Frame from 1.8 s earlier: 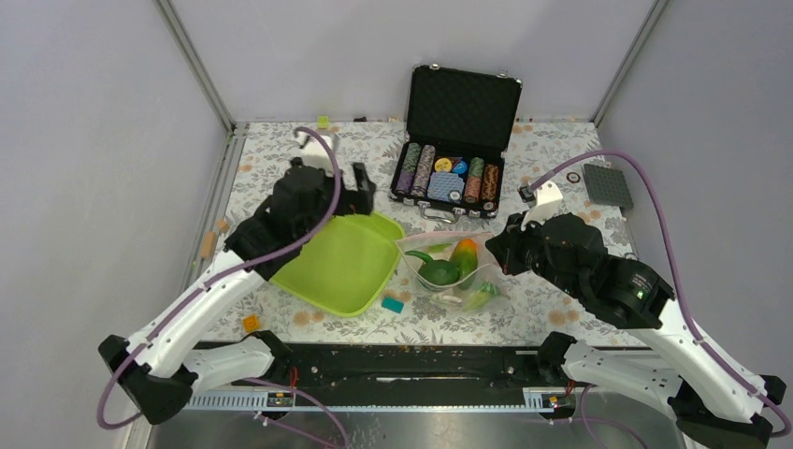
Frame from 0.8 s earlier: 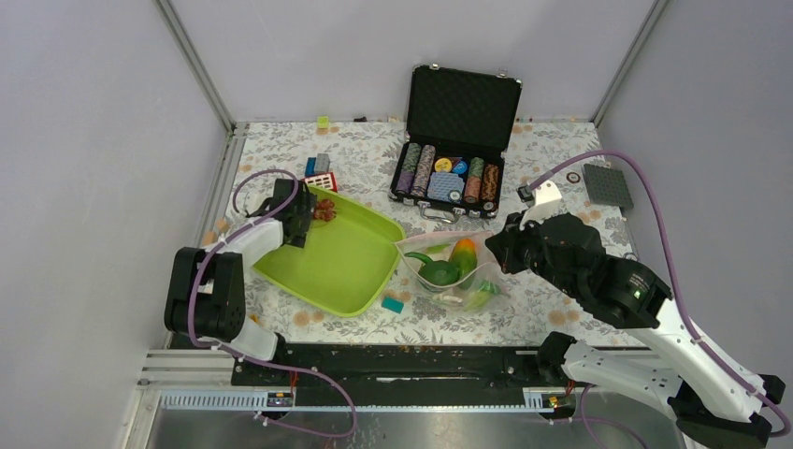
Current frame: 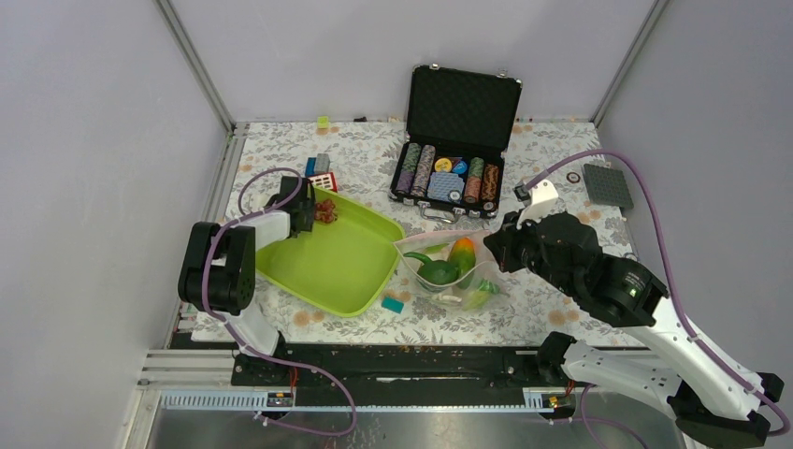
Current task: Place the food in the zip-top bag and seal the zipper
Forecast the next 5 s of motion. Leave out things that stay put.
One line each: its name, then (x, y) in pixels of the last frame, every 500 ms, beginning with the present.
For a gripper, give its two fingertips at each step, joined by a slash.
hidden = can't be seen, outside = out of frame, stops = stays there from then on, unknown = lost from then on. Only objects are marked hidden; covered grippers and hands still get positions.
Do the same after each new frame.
red grape bunch: (321, 210) (322, 210) (314, 206) (369, 212) (425, 253) (455, 271) (459, 266) (468, 275) (463, 282) (456, 286) (455, 273)
clear zip-top bag: (454, 269) (456, 269) (456, 269) (458, 272) (462, 280) (465, 283) (476, 283) (484, 284) (486, 285) (479, 286) (466, 278)
dark green avocado: (440, 272) (441, 277) (441, 278) (442, 285) (449, 301) (451, 304) (450, 291) (454, 298) (458, 305) (455, 307) (457, 297)
orange-green mango: (463, 257) (465, 258) (463, 258) (464, 261) (467, 268) (470, 271) (478, 269) (482, 273) (475, 274) (474, 275) hidden
white cauliflower with green leaves: (477, 294) (482, 294) (483, 293) (487, 292) (490, 288) (493, 289) (500, 300) (510, 301) (513, 299) (508, 297) (481, 296)
robot's left gripper: (309, 218)/(310, 207) (311, 211)/(311, 209) (302, 204)/(303, 203) (353, 174)/(354, 174) (429, 254)/(429, 257) (469, 272)/(469, 274) (462, 260)/(463, 262) (472, 280)/(473, 283) (452, 263)/(464, 308) (438, 257)/(449, 274) (444, 277)/(444, 277)
robot's right gripper: (486, 238)/(486, 238) (489, 238)/(489, 238) (486, 239)/(486, 239) (488, 242)/(488, 242) (479, 245)/(479, 245) (479, 246)/(479, 246) (490, 249)/(490, 249) (490, 252)/(490, 252) (486, 251)/(486, 251) (480, 253)/(480, 253) (465, 226)/(465, 226)

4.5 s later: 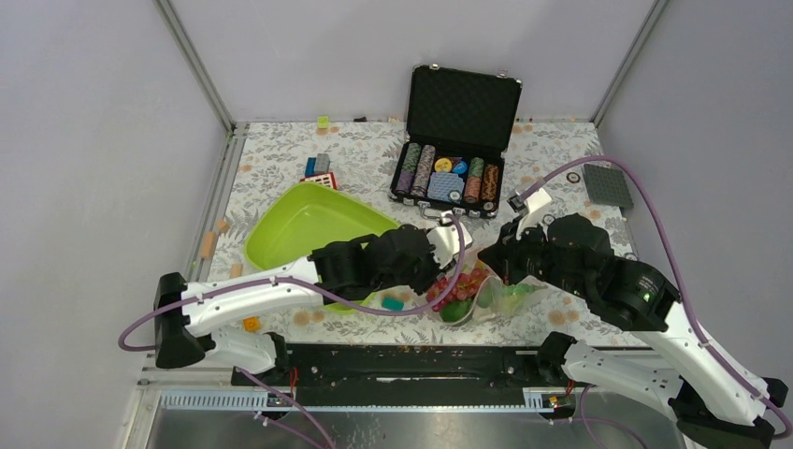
red grape bunch: (456, 287) (455, 271) (453, 256) (452, 243) (450, 242) (456, 259) (452, 274) (442, 274) (448, 279) (454, 280) (447, 292)
clear zip-top bag: (478, 287) (465, 277) (451, 268) (439, 260) (439, 259) (451, 259) (456, 260) (450, 260) (453, 263) (455, 264) (451, 279)
dark green avocado: (455, 308) (457, 296) (459, 284) (461, 273) (462, 266) (470, 256) (469, 246) (457, 245) (455, 247) (460, 250) (456, 267)
green chili pepper: hidden hidden hidden hidden hidden (472, 272) (477, 272) (466, 271) (469, 273) (475, 274) (469, 296)
orange-green mango: (475, 275) hidden hidden hidden hidden (427, 266) (432, 274) (424, 275) (428, 279) (431, 281) (422, 289)
white cauliflower with green leaves: (508, 296) (478, 296) (448, 295) (421, 294) (423, 296) (450, 283) (472, 271) (466, 273) (468, 274) (473, 275) (464, 293)
robot's left gripper: (439, 262)/(445, 272) (445, 278)/(446, 279) (438, 251)/(439, 251) (442, 246)/(442, 246) (435, 249)/(459, 253) (380, 225)/(415, 244) (366, 219)/(398, 246) (416, 238)/(433, 271) (423, 229)/(438, 261) (437, 249)/(437, 249) (431, 255)/(432, 256)
robot's right gripper: (480, 252)/(480, 252) (461, 221)/(462, 221) (470, 218)/(507, 203) (470, 233)/(504, 228) (471, 229)/(471, 229) (465, 218)/(465, 218) (453, 218)/(453, 218) (441, 217)/(441, 217) (441, 220)/(441, 220) (442, 223)/(443, 222) (469, 238)/(490, 226)

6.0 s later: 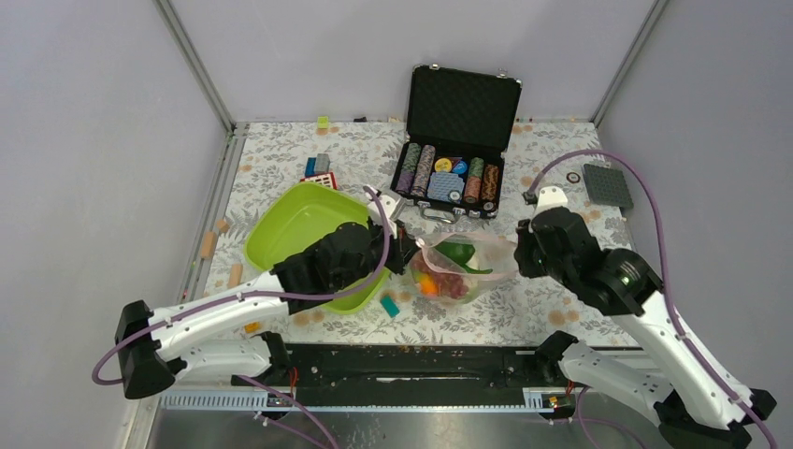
red grape bunch: (442, 279) (454, 293) (474, 306) (479, 299) (483, 292) (482, 289) (460, 279) (443, 274) stops
clear zip-top bag: (458, 267) (461, 269) (469, 286) (468, 284) (465, 278) (465, 276) (455, 264) (446, 256) (445, 261) stops
dark green avocado: (454, 253) (458, 264) (460, 291) (460, 289) (459, 283) (459, 283) (448, 266) (437, 253) stops
green chili pepper: (476, 269) (475, 265) (469, 298) (471, 292) (473, 284) (456, 292) (454, 268) (459, 244) (456, 246) stops
orange-green mango: (428, 284) (446, 302) hidden hidden hidden hidden (432, 288) stops
white cauliflower with green leaves: (461, 279) (448, 276) (439, 281) (442, 273) (442, 268) (440, 268) (430, 267) (422, 268) stops
pale green cabbage: hidden (419, 284) (419, 306) (416, 299) (416, 293) (417, 293) (410, 287) (404, 280) stops
robot's left gripper: (422, 240)/(423, 241) (421, 272)/(424, 280) (425, 267)/(434, 297) (450, 305)/(460, 342) (469, 297)/(483, 327) (489, 307)/(493, 313) (460, 270)/(460, 270) (421, 246)/(422, 247) (420, 250)/(420, 251) (416, 242)/(433, 262) (419, 239)/(434, 266)
robot's right gripper: (517, 254)/(521, 253) (503, 231)/(504, 231) (493, 236)/(493, 236) (491, 231)/(491, 231) (489, 228)/(489, 228) (489, 226)/(489, 226) (486, 223)/(499, 225) (461, 243)/(473, 215) (448, 261)/(449, 257) (447, 255)/(447, 255) (452, 254)/(452, 254)

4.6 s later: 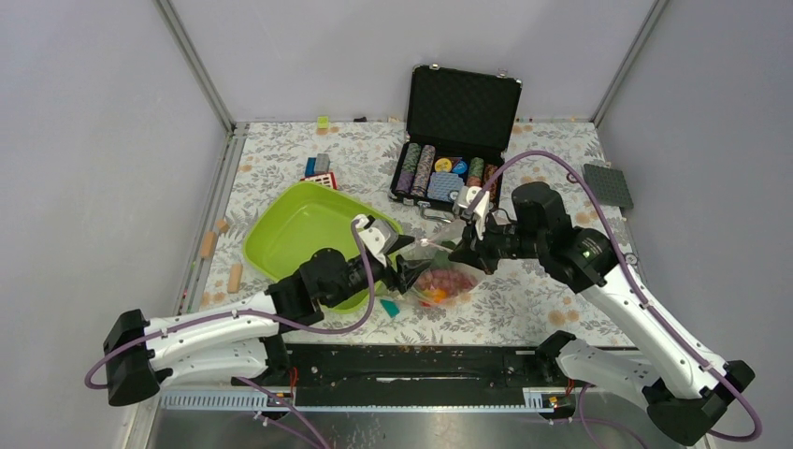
red grape bunch: (444, 282) (444, 280) (442, 278) (441, 277) (442, 280) (444, 282) (442, 280) (442, 277) (441, 273) (429, 267) (418, 261)
clear zip-top bag: (444, 267) (442, 265) (440, 264) (440, 264) (440, 267) (446, 269) (446, 269) (445, 268) (444, 267) (436, 260) (428, 253)
dark green avocado: (441, 257) (440, 255) (440, 254) (440, 254) (440, 259) (440, 262) (440, 261) (438, 260) (437, 258) (429, 248) (420, 238)
orange-green mango: (436, 294) (435, 292) (434, 291) (434, 291) (434, 294) (435, 294) (435, 294) (433, 291) (432, 288) (422, 282) (411, 277)
pale green cabbage: (406, 280) (406, 279) (405, 279) (405, 279) (405, 280) (405, 280) (405, 280) (405, 279) (405, 278) (422, 273) (439, 269)
robot's left gripper: (416, 240)/(432, 260) (420, 236)/(434, 263) (428, 235)/(437, 256) (437, 239)/(440, 249) (437, 252)/(437, 253) (438, 254)/(438, 255) (438, 254)/(438, 254) (436, 254)/(437, 255) (428, 242)/(428, 243) (406, 230)/(407, 230) (381, 216)/(382, 216)
robot's right gripper: (449, 256)/(449, 256) (453, 254)/(453, 254) (453, 253)/(453, 253) (453, 252)/(453, 252) (452, 253)/(457, 239) (435, 258)/(437, 234) (426, 256)/(426, 244) (426, 253)/(426, 250) (434, 242)/(434, 239) (457, 233)/(458, 230) (492, 224)/(493, 222)

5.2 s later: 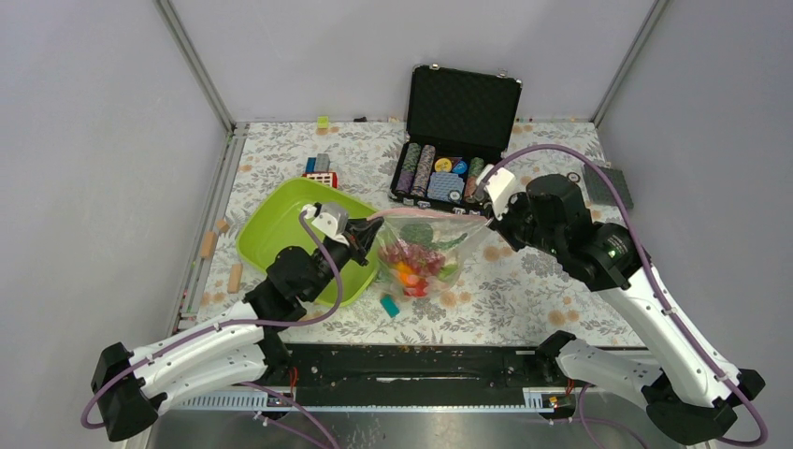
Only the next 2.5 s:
red grape bunch: (413, 258) (455, 249) (554, 218) hidden hidden (478, 260)
clear zip-top bag: (425, 251) (461, 242) (547, 218) (512, 256) (490, 269) (492, 269)
dark green avocado: (416, 233) (458, 227) (567, 200) hidden hidden (480, 259)
green chili pepper: (449, 242) (473, 233) hidden hidden (470, 289) (470, 289)
orange-green mango: (406, 274) (451, 262) (561, 241) hidden hidden hidden
white cauliflower with green leaves: (425, 258) (456, 252) hidden (527, 280) (506, 288) (506, 288)
pale green cabbage: (446, 267) (476, 257) hidden hidden (541, 275) (541, 275)
robot's left gripper: (380, 216)/(380, 216) (386, 209)/(413, 234) (384, 206)/(411, 233) (361, 222)/(391, 240) (335, 237)/(368, 243) (282, 244)/(319, 230)
robot's right gripper: (495, 221)/(497, 218) (518, 206)/(521, 205) (613, 181)/(617, 181) (477, 256)/(479, 255) (434, 273)/(463, 261) (541, 218)/(584, 231)

